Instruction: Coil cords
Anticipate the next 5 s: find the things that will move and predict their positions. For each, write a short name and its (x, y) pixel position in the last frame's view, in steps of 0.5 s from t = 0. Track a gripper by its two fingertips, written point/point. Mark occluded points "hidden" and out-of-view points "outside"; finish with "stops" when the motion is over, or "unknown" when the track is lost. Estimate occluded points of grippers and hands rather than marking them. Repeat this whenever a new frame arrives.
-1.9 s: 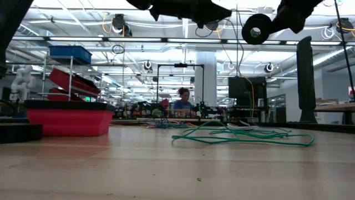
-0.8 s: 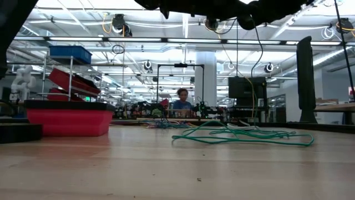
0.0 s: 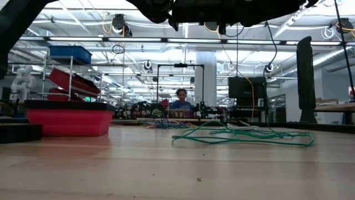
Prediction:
black ring-shaped spool: (252, 12) (254, 9) (258, 5) (262, 2) (263, 1) (263, 1) (263, 0) (263, 0) (263, 0) hidden hidden
robot's left gripper: (263, 7)/(264, 7) (263, 22)/(264, 21) (260, 28)/(261, 27) (255, 46)/(258, 43) (264, 60)/(264, 55) (269, 54)/(273, 50) (278, 56)/(284, 53) (279, 59)/(283, 56) (274, 78)/(274, 78) (263, 103)/(263, 103) (260, 116)/(262, 115)
robot's right gripper: (260, 20)/(260, 20) (259, 19)/(259, 19) (263, 16)/(263, 16) (269, 9)/(269, 9) (271, 4)/(271, 4) (270, 5)/(270, 5) (270, 5)/(270, 5) (269, 6)/(269, 6) outside outside outside

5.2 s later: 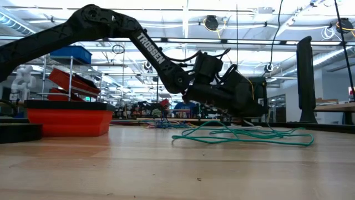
robot's left gripper: (264, 115)/(269, 113) (271, 90)/(274, 78) (257, 104)/(260, 100) (230, 105)/(227, 103) (244, 41)/(238, 30) (285, 1)/outside (283, 1)/outside (282, 10)/outside (270, 18)/(279, 6) (275, 6)/outside (282, 0)/outside

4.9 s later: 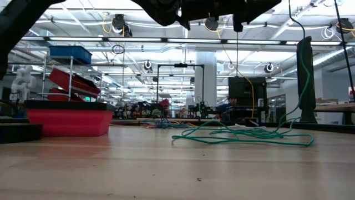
green cord: (256, 124) (256, 124) (255, 124) (254, 125) (251, 125) (248, 126) stops
black ring-shaped spool: hidden hidden hidden hidden hidden (261, 11) (260, 24) (259, 43) (256, 48) (251, 47) (249, 42)
robot's left gripper: outside (282, 5)/outside (279, 20)/(288, 12) (277, 26)/(279, 25) (258, 32)/(258, 32) (247, 42)/(247, 42) (239, 46)/(239, 46) (235, 54)/(235, 54) (240, 51)/(240, 51) (247, 44)/(247, 44) (255, 33)/(255, 32)
robot's right gripper: outside outside outside outside outside (269, 6)/(269, 6) (270, 31)/(270, 31) (269, 47)/(269, 47) (266, 55)/(266, 55) (261, 52)/(261, 52) (257, 50)/(257, 50)

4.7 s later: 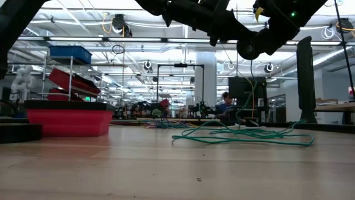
black ring-shaped spool: (250, 46) (248, 39) (247, 33) (246, 28) (240, 20) (242, 20) (249, 12) (258, 4) (262, 1) hidden hidden
robot's left gripper: (252, 36)/(252, 35) (257, 30)/(258, 30) (258, 27)/(262, 21) (259, 24)/(265, 16) (260, 25)/(267, 17) (263, 28)/(270, 25) (276, 13)/(285, 8) (281, 23)/(291, 19) (276, 24)/(285, 21) (273, 36)/(280, 35) (268, 44)/(272, 44)
robot's right gripper: (261, 51)/(261, 51) (256, 49)/(256, 49) (255, 43)/(255, 43) (256, 37)/(256, 37) (255, 28)/(255, 28) (256, 27)/(256, 27) (265, 17)/(265, 17) (268, 12)/(268, 12) (267, 7)/(267, 7) outside outside

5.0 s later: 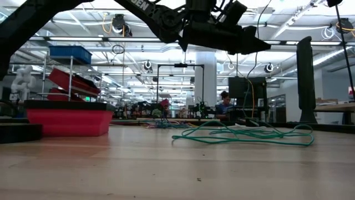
green cord: (249, 124) (252, 124) (255, 124) (258, 125) stops
black ring-shaped spool: hidden hidden (283, 4) (289, 15) (292, 25) (291, 25) (287, 24) (286, 24) (286, 20) (284, 16) (281, 13)
robot's left gripper: (268, 44)/(272, 44) (274, 55)/(277, 54) (261, 66)/(263, 63) (259, 43)/(264, 38) (263, 41)/(262, 30) (266, 43)/(269, 34) (275, 31)/(275, 21) (276, 28)/(277, 23) (277, 25)/(277, 24) (275, 22)/(275, 22) (271, 18)/(271, 18)
robot's right gripper: outside outside (287, 10)/(287, 10) (298, 25)/(298, 25) (302, 36)/(302, 36) (299, 38)/(299, 38) (294, 37)/(294, 37) (291, 39)/(291, 39) (291, 35)/(291, 35) (290, 29)/(291, 29) (293, 14)/(294, 16)

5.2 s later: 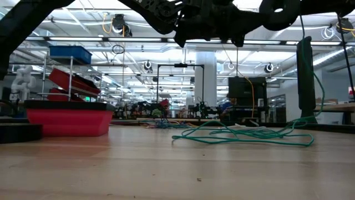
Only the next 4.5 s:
black ring-shaped spool: (280, 11) (281, 10) (278, 9) (273, 9) (268, 9) (264, 9) (263, 9) (262, 9) (260, 7) (260, 7)
robot's left gripper: (270, 14)/(270, 14) (271, 12)/(271, 12) (271, 16)/(271, 15) (247, 54)/(244, 48) (270, 29)/(273, 25) (276, 59)/(280, 53) (282, 61)/(291, 51) (281, 64)/(291, 54) (289, 56)/(297, 48) (289, 64)/(294, 59)
robot's right gripper: (293, 11)/(293, 13) (292, 5)/(293, 8) (288, 11)/(288, 11) (286, 8)/(286, 8) (278, 6)/(278, 6) (275, 5)/(275, 5) (274, 6)/(274, 6) (274, 3)/(274, 3) stops

